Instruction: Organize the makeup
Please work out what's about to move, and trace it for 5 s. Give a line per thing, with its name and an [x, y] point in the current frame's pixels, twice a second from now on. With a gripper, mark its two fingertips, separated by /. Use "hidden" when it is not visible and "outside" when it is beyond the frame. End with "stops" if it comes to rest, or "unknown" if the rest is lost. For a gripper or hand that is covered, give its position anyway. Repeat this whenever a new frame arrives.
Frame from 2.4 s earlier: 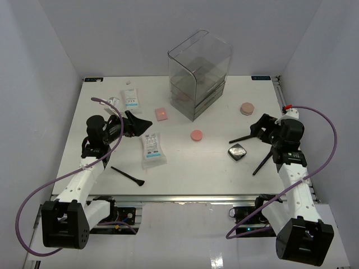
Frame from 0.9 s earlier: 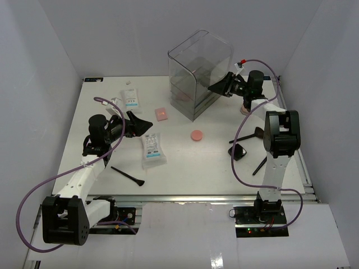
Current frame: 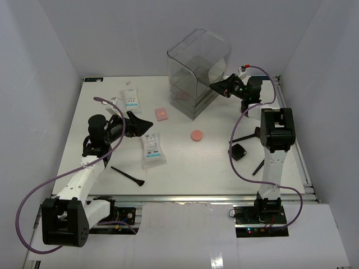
clear acrylic organizer with hinged lid: [198, 74] [201, 75] [205, 77] stops
robot's left gripper: [142, 122]/[153, 123] [145, 120]/[156, 123] [170, 118]/[180, 127] [194, 102]/[206, 109] [205, 89]/[216, 93] [212, 92]/[213, 92] [211, 91]/[211, 91] [209, 85]/[209, 85] [207, 84]/[208, 84] stops
robot's right gripper: [211, 85]/[211, 86] [217, 87]/[217, 87] [226, 86]/[226, 86] [228, 84]/[228, 84] [228, 83]/[228, 83] [226, 85]/[227, 88] [236, 99]/[247, 99] [244, 103]/[259, 103] [243, 105]/[258, 104] [240, 109]/[255, 108] [241, 110]/[252, 109]

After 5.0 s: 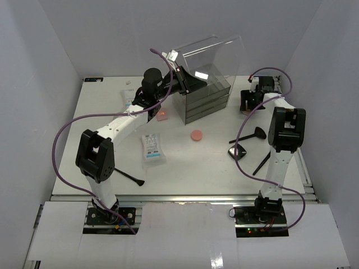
beige octagonal compact: [247, 109] [241, 119] [214, 117] hidden hidden hidden [210, 83] stops
robot's left gripper: [206, 83]/[206, 83] [205, 81]/[205, 81] [204, 74]/[205, 74] [204, 67]/[204, 66] [204, 66]/[204, 66] [204, 67]/[204, 66] [204, 68]/[204, 68] [204, 70]/[204, 70] stops
robot's right gripper: [241, 110]/[252, 109] [236, 123]/[246, 117] [210, 123]/[217, 110] [204, 102]/[214, 91] [202, 88]/[214, 79] [198, 91]/[213, 79] [193, 131]/[199, 114] [191, 143]/[202, 132] [191, 139]/[204, 130] [193, 138]/[201, 132] [197, 127]/[204, 117]

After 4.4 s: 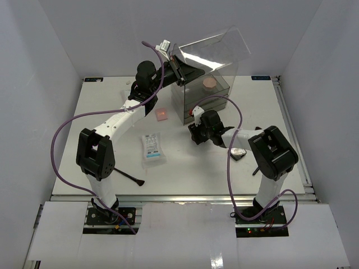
glossy black square compact: [237, 152] [237, 152] [237, 152] [237, 152] [237, 152] [237, 152] [237, 152] [237, 152] [237, 152] [234, 148] [217, 125]
robot's right gripper: [193, 138]/[201, 132] [196, 131]/[203, 122] [200, 105]/[208, 96] [196, 93]/[205, 85] [191, 98]/[204, 84] [201, 126]/[211, 109] [223, 149]/[235, 137] [231, 157]/[244, 147] [232, 158]/[245, 150] [229, 153]/[239, 145] [211, 127]/[218, 114]

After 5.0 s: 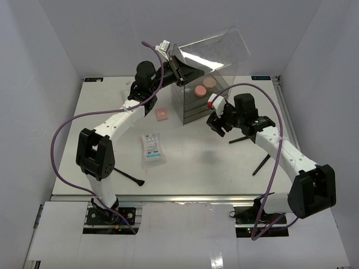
glossy black square compact: [217, 125] [206, 101] [203, 93] stops
robot's left gripper: [203, 72]/[203, 71] [204, 65]/[204, 65] [204, 65]/[204, 64] [203, 65]/[204, 64] [203, 66]/[204, 65] [203, 68]/[204, 67] [203, 70]/[203, 70] [202, 71]/[203, 71] [202, 72]/[202, 72] [200, 74]/[202, 70] [176, 100]/[183, 98]
robot's right gripper: [212, 128]/[220, 116] [203, 104]/[215, 94] [200, 92]/[213, 84] [197, 93]/[211, 85] [200, 101]/[216, 90] [243, 131]/[261, 127] [255, 145]/[273, 141] [234, 134]/[241, 120] [213, 102]/[216, 88] [213, 86]/[218, 72] [214, 82]/[219, 68]

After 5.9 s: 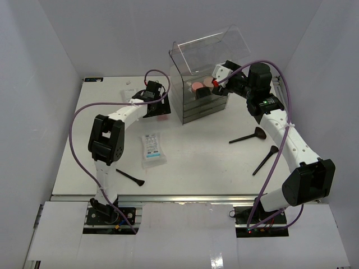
pink rectangular palette: [162, 114] [161, 114] [160, 114] [158, 118] hidden hidden [208, 101] [205, 90] hidden [187, 96] [187, 96]
robot's left gripper: [152, 115]/[168, 113] [154, 116]/[168, 114] [155, 116]/[164, 115] [152, 124]/[162, 123] [169, 133]/[180, 136] [191, 117]/[201, 124] [199, 103]/[208, 110] [195, 90]/[204, 97] [194, 86]/[203, 93] [192, 86]/[205, 96] [200, 102]/[212, 115]
robot's right gripper: [213, 81]/[220, 65] [212, 81]/[221, 64] [212, 81]/[221, 64] [212, 81]/[221, 65] [212, 81]/[221, 65] [212, 72]/[222, 56] [212, 70]/[222, 55] stops

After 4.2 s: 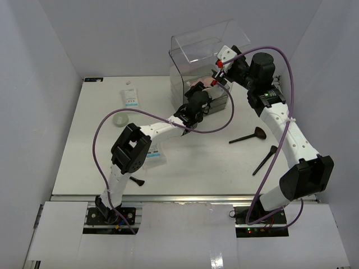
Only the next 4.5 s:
robot's left gripper: [193, 87]/[202, 93] [195, 90]/[207, 100] [199, 110]/[210, 123] [145, 120]/[162, 122] [112, 122]/[129, 117] [112, 119]/[128, 114] [113, 119]/[128, 115] [113, 124]/[129, 120] [114, 124]/[128, 121] [140, 112]/[155, 113]

